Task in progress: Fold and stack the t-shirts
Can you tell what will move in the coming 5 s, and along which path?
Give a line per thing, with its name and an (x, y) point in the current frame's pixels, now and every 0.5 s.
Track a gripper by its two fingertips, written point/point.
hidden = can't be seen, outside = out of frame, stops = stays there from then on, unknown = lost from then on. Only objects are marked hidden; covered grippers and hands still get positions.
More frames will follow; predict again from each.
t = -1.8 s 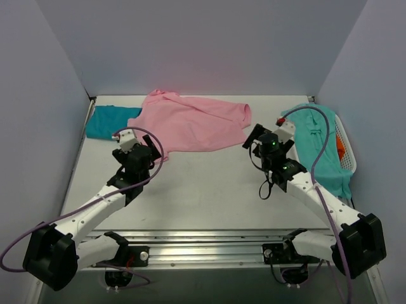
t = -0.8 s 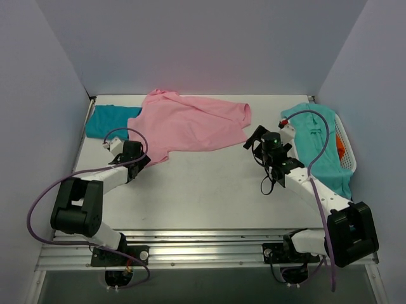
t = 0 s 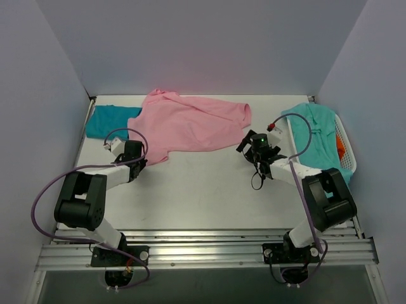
pink t-shirt: (185, 125) (185, 125) (185, 125) (187, 126) (206, 144) (208, 172) (203, 187) (202, 176) (200, 167) stops
robot's left gripper: (140, 163)/(140, 163) (140, 162)/(140, 162) (140, 161)/(140, 161) (139, 161)/(139, 161) (126, 142)/(126, 142) (83, 127)/(83, 127) (138, 104)/(138, 104) (166, 112)/(166, 112) (148, 100)/(163, 95) (144, 88)/(162, 83) (154, 126)/(170, 120)
robot's right gripper: (241, 146)/(259, 157) (233, 132)/(249, 143) (239, 132)/(246, 137) (243, 140)/(244, 141) (260, 124)/(261, 125) (352, 130)/(353, 131) (277, 111)/(278, 112) (247, 124)/(248, 125) (242, 103)/(258, 115) (259, 102)/(275, 117) (258, 125)/(270, 134)

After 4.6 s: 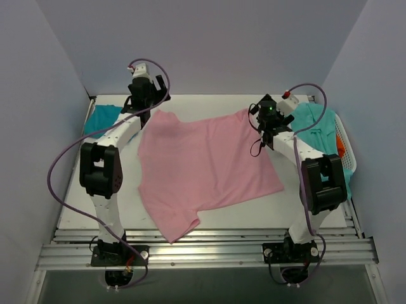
robot's left gripper: (149, 96)/(167, 91) (153, 126)/(170, 120) (153, 111)/(169, 105) (154, 103)/(167, 96) (142, 81)/(157, 72) (151, 181)/(171, 171) (156, 230)/(178, 226) (137, 232)/(158, 229) (145, 225)/(164, 221) (145, 223)/(163, 219) (154, 217)/(168, 211)
robot's right gripper: (259, 109)/(275, 122) (258, 124)/(269, 133) (260, 126)/(271, 135) (261, 122)/(272, 132) (262, 117)/(278, 129) (246, 145)/(264, 159) (238, 178)/(257, 189) (234, 178)/(255, 188) (230, 178)/(251, 187) stops

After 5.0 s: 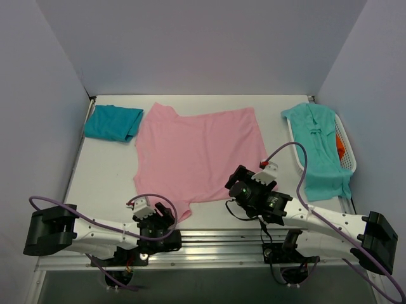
pink t-shirt: (198, 160) (199, 159) (199, 158) (199, 154) (200, 152) (200, 152) (201, 151) (201, 151) (202, 152) (200, 145) (197, 137)
robot's left gripper: (156, 216)/(169, 209) (167, 214)/(167, 214) (160, 195)/(160, 195) (162, 179)/(162, 179) (162, 173)/(162, 173) (160, 172)/(160, 172) (159, 173)/(159, 173) (157, 171)/(157, 171) (152, 179)/(152, 179) (159, 152)/(159, 152) (151, 139)/(156, 132)
robot's right gripper: (231, 177)/(252, 186) (231, 176)/(253, 186) (242, 175)/(261, 186) (254, 170)/(271, 186) (254, 177)/(270, 193) (258, 176)/(270, 190) (263, 185)/(264, 186) (266, 181)/(267, 182) (267, 183)/(268, 184) (261, 157)/(262, 158) (251, 140)/(252, 141)

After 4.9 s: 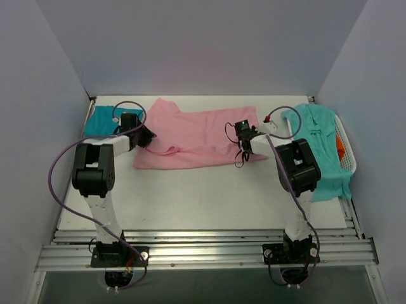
pink t-shirt: (197, 137) (200, 134) (200, 134) (200, 134) (200, 134) (200, 134) (201, 133) (202, 130) stops
robot's left gripper: (152, 139)/(156, 135) (149, 133)/(157, 121) (139, 119)/(147, 107) (144, 142)/(154, 131) (139, 144)/(149, 133) (127, 146)/(137, 134) (126, 149)/(136, 137) (127, 150)/(137, 138) (128, 150)/(137, 139) stops
robot's right gripper: (251, 142)/(252, 143) (252, 133)/(262, 145) (260, 123)/(274, 139) (187, 124)/(206, 131) (158, 139)/(176, 143) (156, 152)/(173, 156) (153, 148)/(170, 152) (158, 143)/(174, 147) (166, 138)/(177, 142) (174, 137)/(175, 138) (175, 126)/(177, 126)

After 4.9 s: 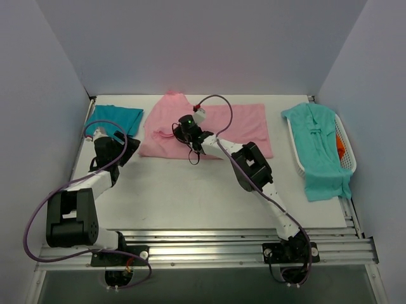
pink t-shirt: (204, 129) (205, 126) (207, 124) (207, 125) (207, 125) (207, 125) (207, 125) (207, 125) (207, 134) (210, 158) (210, 162)
robot's left gripper: (129, 153)/(139, 141) (130, 153)/(139, 142) (135, 153)/(144, 142) (148, 153)/(157, 143) (150, 144)/(150, 144) (150, 143)/(150, 143) (150, 143)/(150, 143) (150, 142)/(150, 142) (148, 151)/(148, 151) (146, 165)/(148, 163) (129, 173)/(140, 159)
robot's right gripper: (175, 130)/(176, 131) (172, 110)/(183, 120) (187, 107)/(200, 116) (238, 126)/(254, 141) (252, 145)/(267, 160) (261, 149)/(274, 165) (267, 149)/(273, 157) (267, 151)/(267, 152) (269, 160)/(270, 161) (278, 163)/(288, 178) (281, 160)/(295, 180)

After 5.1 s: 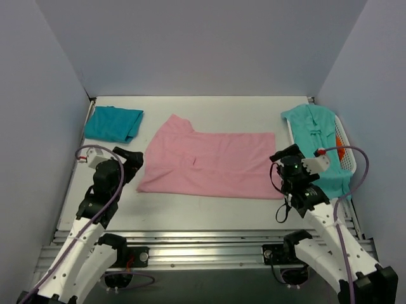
robot's left gripper: (129, 166)/(141, 152) (142, 115)/(156, 107) (153, 109)/(166, 103) (170, 114)/(183, 109) (173, 115)/(186, 111) (166, 115)/(179, 111) (167, 115)/(179, 112) (170, 116)/(180, 113) (172, 116)/(178, 114) (174, 117)/(175, 116) (174, 117)/(174, 117)
robot's right gripper: (277, 152)/(292, 171) (258, 127)/(273, 143) (257, 124)/(272, 139) (262, 126)/(276, 142) (262, 127)/(275, 143) (261, 127)/(274, 142) (261, 127)/(274, 143) (262, 127)/(275, 142) (263, 128)/(276, 143) (266, 130)/(278, 146) (267, 128)/(279, 145)

